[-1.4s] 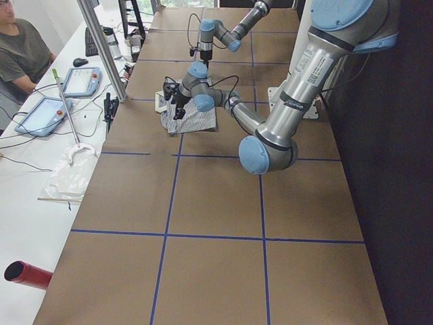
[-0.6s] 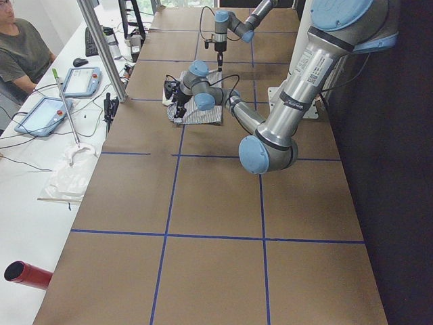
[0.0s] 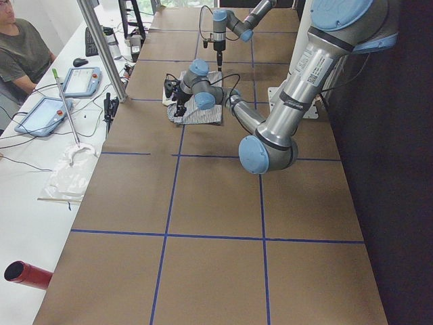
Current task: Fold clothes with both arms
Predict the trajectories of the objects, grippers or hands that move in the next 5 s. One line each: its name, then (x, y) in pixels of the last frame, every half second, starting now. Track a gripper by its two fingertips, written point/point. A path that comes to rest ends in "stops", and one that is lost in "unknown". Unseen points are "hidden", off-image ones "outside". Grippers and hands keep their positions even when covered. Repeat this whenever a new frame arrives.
striped shirt: (196, 99) (196, 99) (196, 99) (196, 99) (196, 99) (208, 93) (226, 86) (235, 82) (231, 83) stops
robot's left gripper: (176, 117)/(174, 103) (176, 115)/(174, 101) (176, 115)/(174, 100) (176, 115)/(174, 100) (176, 114)/(174, 100) (177, 112)/(176, 97) (184, 108)/(182, 94) (213, 106)/(208, 93) (234, 110)/(227, 100) (239, 112)/(233, 103) (239, 112)/(235, 105)
robot's right gripper: (220, 73)/(220, 69) (221, 74)/(221, 68) (222, 76)/(222, 70) (222, 76)/(222, 74) (222, 73)/(222, 73) (246, 65)/(246, 65) (273, 65)/(274, 64) (252, 60)/(255, 55) (234, 55)/(237, 51) stops

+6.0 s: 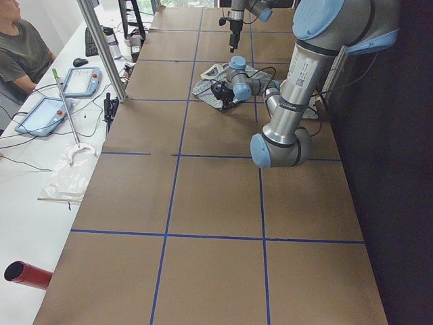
striped shirt: (230, 85) (218, 93) (206, 101) (202, 103) stops
robot's left gripper: (214, 112)/(214, 112) (179, 119)/(179, 118) (164, 113)/(163, 112) (159, 117)/(159, 105) (167, 117)/(167, 103) (173, 116)/(173, 103) stops
robot's right gripper: (232, 54)/(235, 51) (230, 53)/(234, 50) (229, 54)/(232, 51) (223, 57)/(226, 54) (218, 68)/(219, 61) (228, 89)/(226, 80) (238, 97)/(234, 88) (241, 97)/(238, 92) stops

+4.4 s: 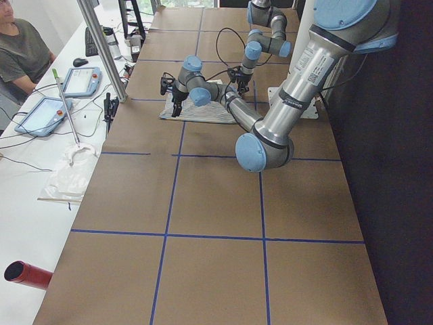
robot's right gripper: (241, 95)/(239, 92) (241, 96)/(239, 92) (241, 96)/(240, 93) (240, 93)/(240, 93) (239, 86)/(239, 86) (239, 82)/(239, 82) (241, 78)/(240, 78) (236, 80)/(233, 71) (223, 88)/(220, 78) stops

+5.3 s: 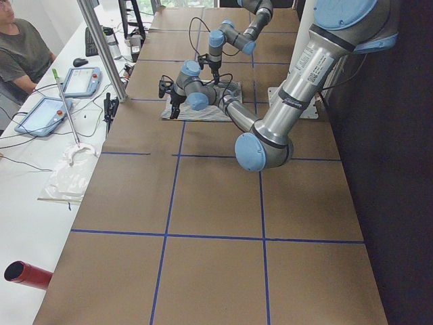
robot's left gripper: (172, 119)/(172, 106) (172, 119)/(172, 105) (172, 119)/(173, 105) (173, 119)/(173, 105) (173, 119)/(173, 105) (173, 119)/(173, 105) (173, 118)/(173, 104) (174, 118)/(175, 104) (178, 116)/(179, 102) (183, 110)/(183, 95) (183, 108)/(184, 93)
robot's right gripper: (217, 86)/(214, 76) (210, 71)/(207, 61) (198, 76)/(195, 66) (203, 91)/(200, 81) (205, 93)/(202, 82) (202, 89)/(199, 78) (197, 76)/(193, 65) (187, 71)/(184, 61) (182, 77)/(179, 67) (184, 86)/(181, 76) (184, 87)/(182, 76)

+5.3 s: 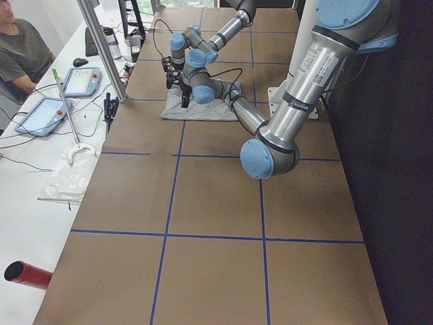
robot's left gripper: (183, 107)/(184, 92) (183, 107)/(184, 92) (192, 106)/(190, 91) (222, 111)/(215, 98) (242, 118)/(233, 108) (243, 121)/(235, 112) (243, 121)/(236, 112) (242, 120)/(238, 116) (241, 118)/(241, 118) (240, 116)/(240, 116) (237, 114)/(237, 114)
robot's right gripper: (183, 87)/(181, 76) (179, 82)/(176, 71) (184, 77)/(181, 68) (205, 62)/(204, 55) (212, 58)/(211, 52) (212, 58)/(211, 52) (212, 58)/(212, 52) (212, 58)/(212, 52) (212, 58)/(212, 52) (213, 59)/(213, 53) (221, 68)/(225, 61)

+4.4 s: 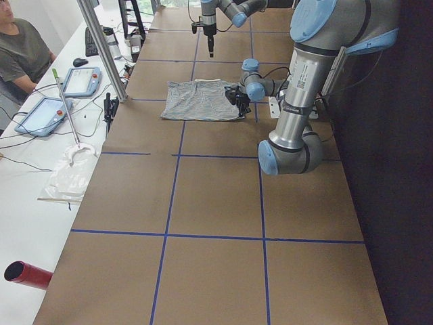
robot's right gripper: (212, 59)/(212, 53) (219, 67)/(223, 60) (228, 79)/(235, 72) (226, 86)/(234, 79) (225, 86)/(229, 78) (223, 90)/(227, 82) (225, 91)/(228, 83) (226, 90)/(230, 81) (226, 90)/(230, 82) (228, 88)/(229, 87) (228, 88)/(228, 87)

